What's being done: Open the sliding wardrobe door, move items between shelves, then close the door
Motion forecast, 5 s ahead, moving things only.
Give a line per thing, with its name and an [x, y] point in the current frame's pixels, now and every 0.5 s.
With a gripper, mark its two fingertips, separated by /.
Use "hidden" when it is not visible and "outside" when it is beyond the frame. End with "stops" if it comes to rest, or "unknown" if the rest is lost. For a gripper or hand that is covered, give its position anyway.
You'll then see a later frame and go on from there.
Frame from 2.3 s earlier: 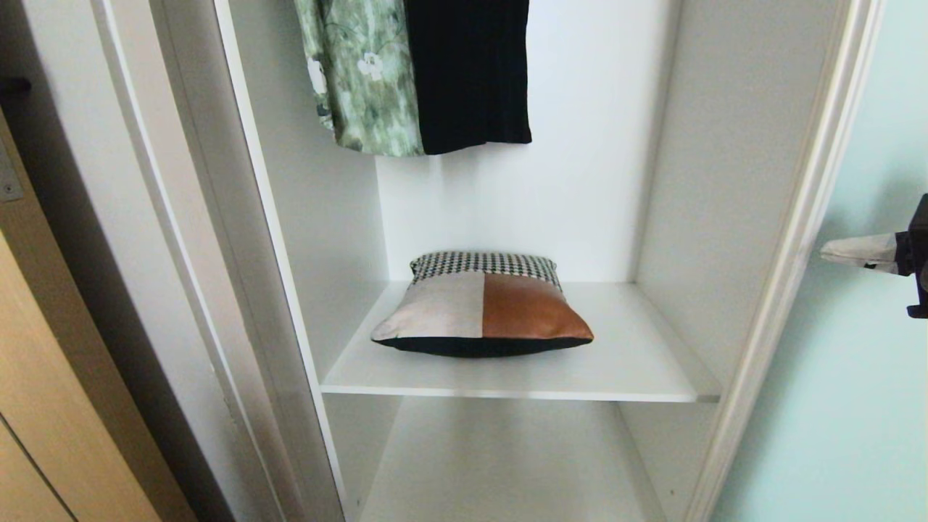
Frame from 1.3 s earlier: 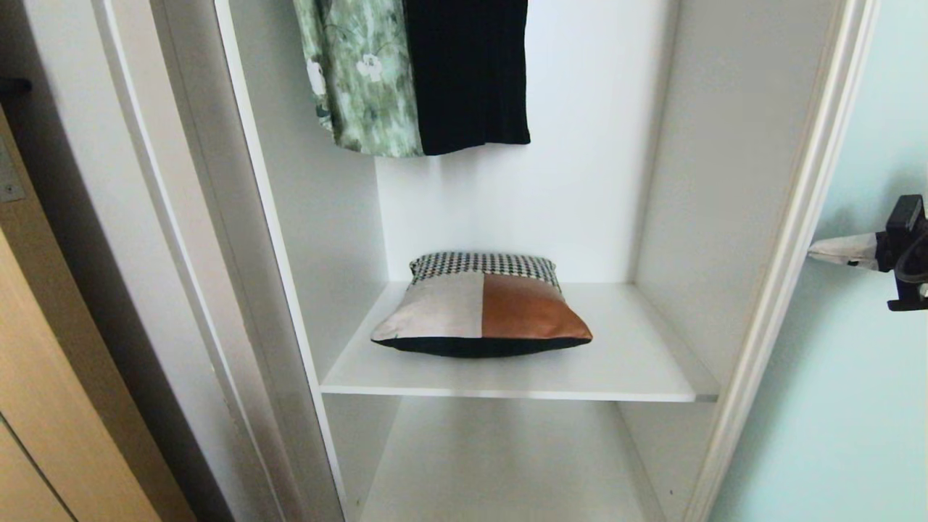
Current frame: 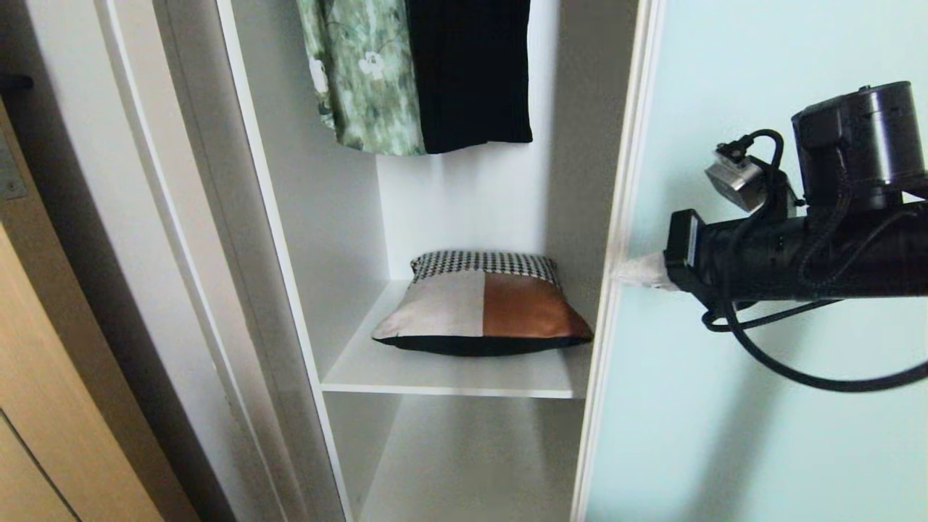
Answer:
pale blue sliding wardrobe door: [766, 268] [742, 265] [718, 262] [695, 259] [686, 258] [685, 258] [684, 258] [684, 258] [683, 258] [682, 258] [675, 257]
robot's right gripper: [617, 260]/[617, 261] [627, 267]/[627, 268] [783, 240]/[784, 242] outside outside outside outside outside outside outside outside

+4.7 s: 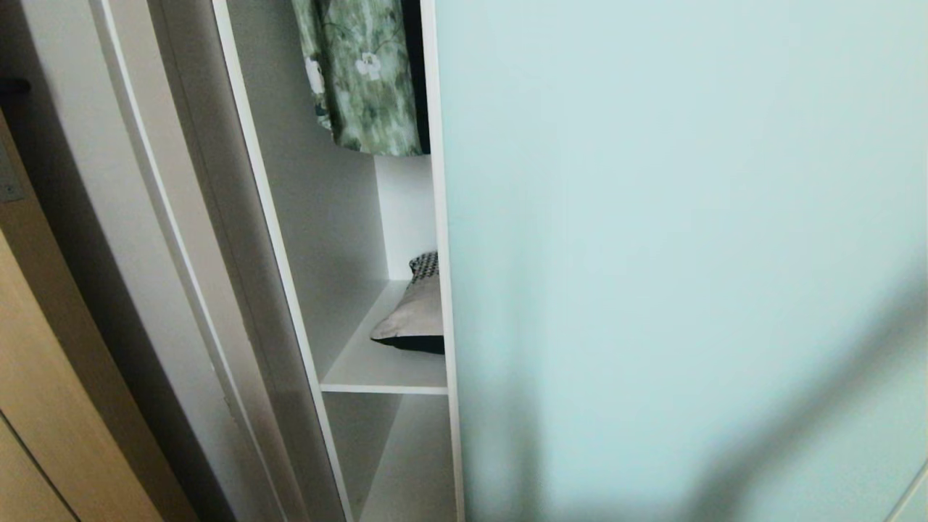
pale blue sliding wardrobe door: [682, 258] [666, 256] [644, 254] [610, 247] [578, 240] [568, 238] stops
robot's right gripper: outside outside outside outside [917, 276]/[917, 277] [892, 271]/[892, 272] [878, 272]/[878, 273] [911, 269]/[911, 270] outside outside outside

